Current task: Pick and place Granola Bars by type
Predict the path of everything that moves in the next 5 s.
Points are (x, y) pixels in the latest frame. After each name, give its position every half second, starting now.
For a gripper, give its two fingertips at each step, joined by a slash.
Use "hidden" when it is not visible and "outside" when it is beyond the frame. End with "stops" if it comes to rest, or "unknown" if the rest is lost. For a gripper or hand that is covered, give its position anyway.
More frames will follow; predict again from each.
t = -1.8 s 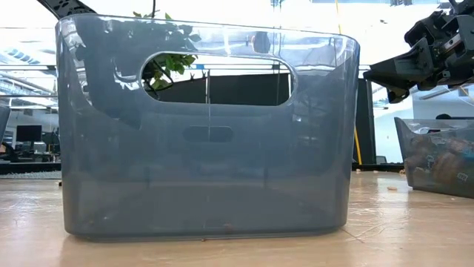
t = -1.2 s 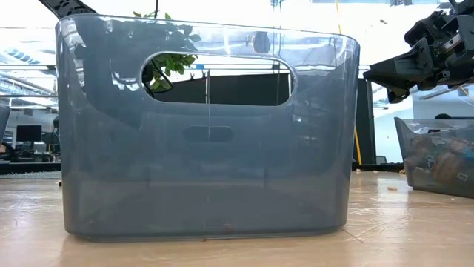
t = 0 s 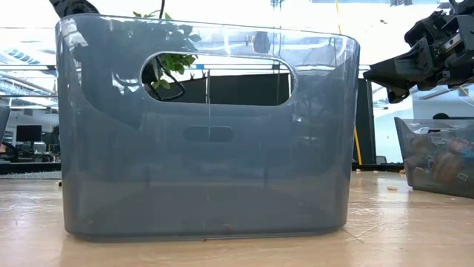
red-wrapped granola bar: hidden hidden hidden (61, 20) hidden (62, 10) (61, 53) (30, 9) hidden hidden hidden
robot's left gripper: (116, 168)/(117, 168) (127, 100)/(127, 99) outside (97, 21)/(97, 20) outside outside (97, 54)/(97, 53) (66, 15)/(66, 13) outside outside outside

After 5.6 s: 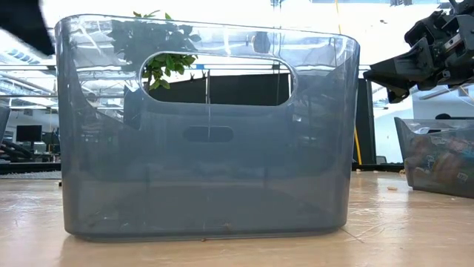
green leafy plant: (155, 59) (155, 59) (155, 59) (154, 59) (152, 58) (145, 54) stops
gray textured mat: (44, 175) (44, 175) (44, 175) (44, 174) (44, 172) (43, 165) (43, 165) (43, 166) (43, 166) (43, 168) (43, 172)
robot's left gripper: (59, 62)/(68, 59) (127, 101)/(127, 102) (152, 130)/(152, 130) (147, 162)/(147, 162) (126, 172)/(126, 172) (139, 141)/(139, 141) (126, 159)/(127, 159) (126, 166)/(126, 166) (117, 155)/(117, 154) (98, 168)/(99, 168) (136, 162)/(136, 162)

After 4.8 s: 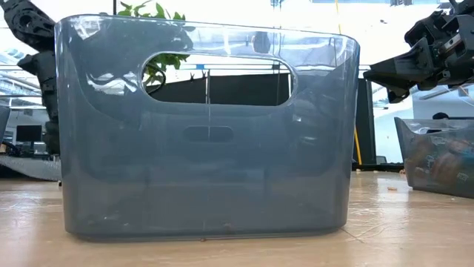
robot's left gripper: (105, 175)/(106, 175) (139, 158)/(139, 157) (144, 146)/(148, 143) (130, 162)/(137, 162) (128, 167)/(132, 168) (143, 125)/(143, 125) (28, 44)/(28, 44) outside outside outside outside

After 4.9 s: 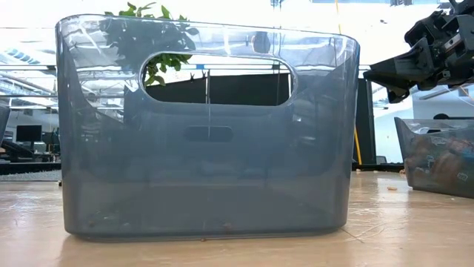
robot's left gripper: outside outside outside (48, 28)/(47, 20) (92, 92)/(92, 90) (113, 80)/(113, 80) (121, 63)/(121, 63) (124, 62)/(123, 61) stops
robot's right gripper: (371, 78)/(367, 82) (371, 78)/(367, 82) (371, 78)/(367, 82) (371, 78)/(367, 82) (371, 78)/(367, 82) (371, 77)/(367, 82) (371, 78)/(367, 82) (371, 78)/(367, 82) (371, 78)/(367, 82) (370, 71)/(366, 76) (370, 26)/(366, 33)

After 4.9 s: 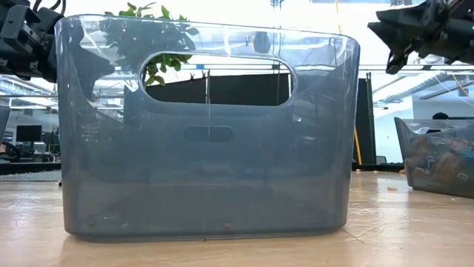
blue Chewy granola bar: hidden hidden hidden hidden hidden (266, 79) (250, 12) (219, 56) (208, 90) (208, 117) (208, 144)
robot's right gripper: (373, 26)/(368, 33) (318, 41)/(319, 45) (298, 128)/(297, 128) (297, 166)/(295, 162) (289, 146)/(289, 146) (276, 74)/(276, 75) outside (270, 5)/(268, 7) (254, 73)/(253, 75) (257, 68)/(250, 79) outside

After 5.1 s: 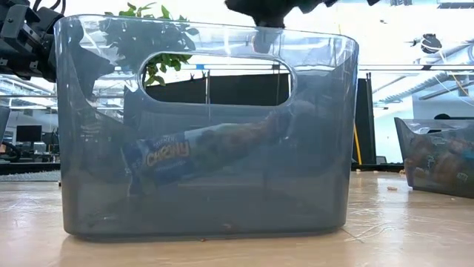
robot's right gripper: outside (231, 74)/(233, 76) (222, 134)/(226, 135) (233, 154)/(237, 154) (238, 156)/(241, 156) (228, 149)/(231, 150) (227, 144)/(227, 144) (179, 92)/(179, 92) (194, 133)/(194, 133) (221, 143)/(221, 143) (246, 150)/(246, 150)

